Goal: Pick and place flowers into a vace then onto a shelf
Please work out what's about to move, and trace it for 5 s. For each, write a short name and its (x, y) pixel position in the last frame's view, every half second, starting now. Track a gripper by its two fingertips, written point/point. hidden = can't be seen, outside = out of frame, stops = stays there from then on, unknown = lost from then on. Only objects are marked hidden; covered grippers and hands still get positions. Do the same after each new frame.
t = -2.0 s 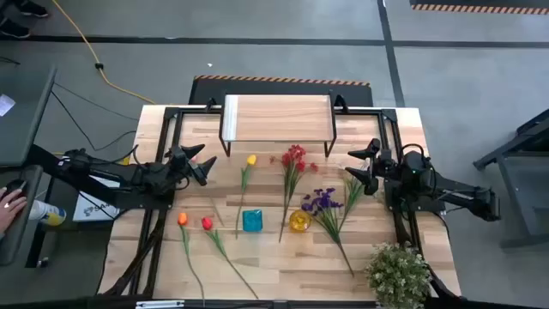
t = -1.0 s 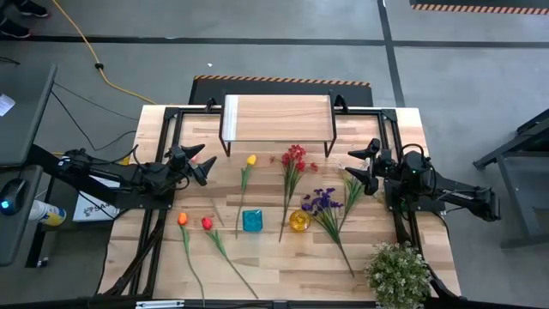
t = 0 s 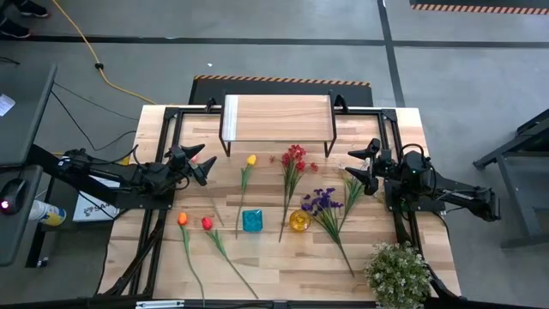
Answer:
robot's left gripper: (205, 145)/(216, 157) (205, 144)/(216, 156) (202, 134)/(205, 148) (192, 135)/(193, 152) (190, 131)/(192, 147) (188, 127)/(189, 142) (187, 127)/(190, 139) (191, 151)/(198, 153) (187, 180)/(202, 177) (189, 184)/(208, 182) (190, 187)/(210, 183)
robot's right gripper: (345, 167)/(347, 153) (345, 167)/(347, 153) (347, 166)/(348, 152) (388, 151)/(384, 135) (400, 156)/(394, 138) (412, 151)/(405, 133) (409, 152)/(401, 128) (380, 151)/(366, 128) (374, 154)/(358, 131) stops

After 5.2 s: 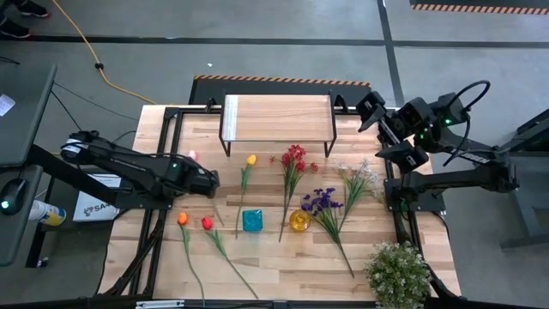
pink tulip: (201, 180) (201, 180) (201, 180) (201, 180) (201, 180) (201, 180) (202, 179) (202, 179) (201, 172) (198, 157) (203, 144)
robot's left gripper: (191, 188)/(211, 183) (193, 197)/(213, 191) (193, 198)/(213, 191) (194, 193)/(213, 185) (194, 186)/(212, 177) (197, 187)/(214, 179) (199, 186)/(212, 180) (202, 183)/(203, 182) (203, 181)/(204, 180) (201, 163)/(202, 163) (206, 149)/(207, 148)
robot's right gripper: (374, 154)/(358, 132) (373, 152)/(357, 131) (374, 153)/(357, 132) (379, 162)/(360, 142) (384, 169)/(363, 152) (386, 173)/(365, 156) stops

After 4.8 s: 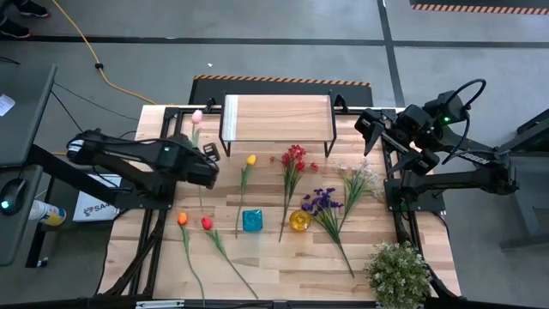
pink tulip: (196, 148) (213, 139) (232, 150) (250, 169) (244, 185) (245, 186) (256, 181) (259, 183) (264, 189) (269, 195) (270, 199)
robot's left gripper: (200, 153)/(201, 153) (217, 150)/(218, 150) (236, 163)/(236, 164) (250, 182)/(250, 183) (246, 198)/(247, 199) (250, 194)/(251, 194) (259, 187)/(260, 188) (261, 189)/(262, 189) (264, 196)/(265, 196) (266, 200)/(268, 202) (267, 205)/(269, 207)
robot's right gripper: (386, 173)/(364, 156) (384, 173)/(363, 155) (346, 155)/(334, 136) (327, 145)/(326, 130) (329, 148)/(331, 136) (329, 140)/(334, 128) stops

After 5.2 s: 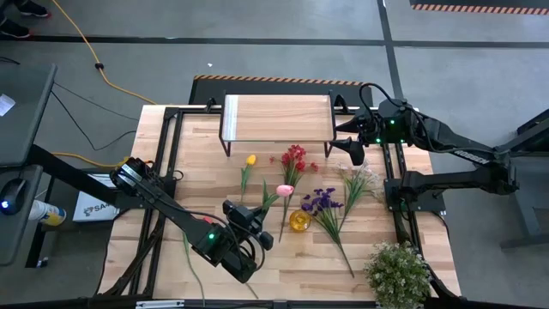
pink tulip: (271, 200) (271, 199) (271, 197) (263, 192) (259, 190) stops
robot's left gripper: (267, 205)/(270, 207) (267, 205)/(270, 207) (262, 202)/(271, 210) (243, 204)/(256, 219) (227, 233)/(239, 245) (198, 255)/(215, 255) (211, 253)/(227, 251) (216, 255)/(232, 252) stops

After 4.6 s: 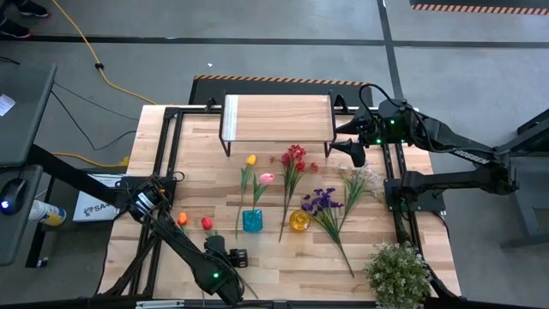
red tulip: (222, 250) (222, 250) (222, 250) (222, 250) (223, 250) (224, 248) (220, 240) (215, 228) (216, 211) (223, 201) (224, 185)
robot's left gripper: (220, 254)/(236, 252) (219, 255)/(235, 253) (217, 255)/(233, 252) (218, 255)/(233, 251) (217, 255)/(232, 252) (224, 253)/(224, 253) (224, 249)/(224, 249) (214, 234)/(215, 234) (219, 217)/(219, 217) (224, 213)/(224, 213) (228, 198)/(228, 198)

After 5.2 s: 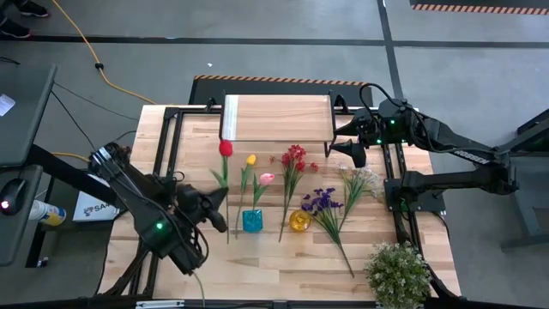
red tulip: (224, 176) (227, 171) (233, 169) (241, 170) (247, 172) (249, 175) (250, 176) (251, 178) (253, 179) (256, 180) (261, 181)
robot's left gripper: (228, 187)/(228, 187) (228, 176)/(228, 176) (239, 174)/(239, 174) (245, 178)/(246, 178) (251, 180)/(251, 180) (252, 183)/(252, 183) (253, 184)/(253, 184) (253, 186)/(253, 186) (251, 187)/(256, 191) (250, 190)/(256, 194) (250, 191)/(256, 195)

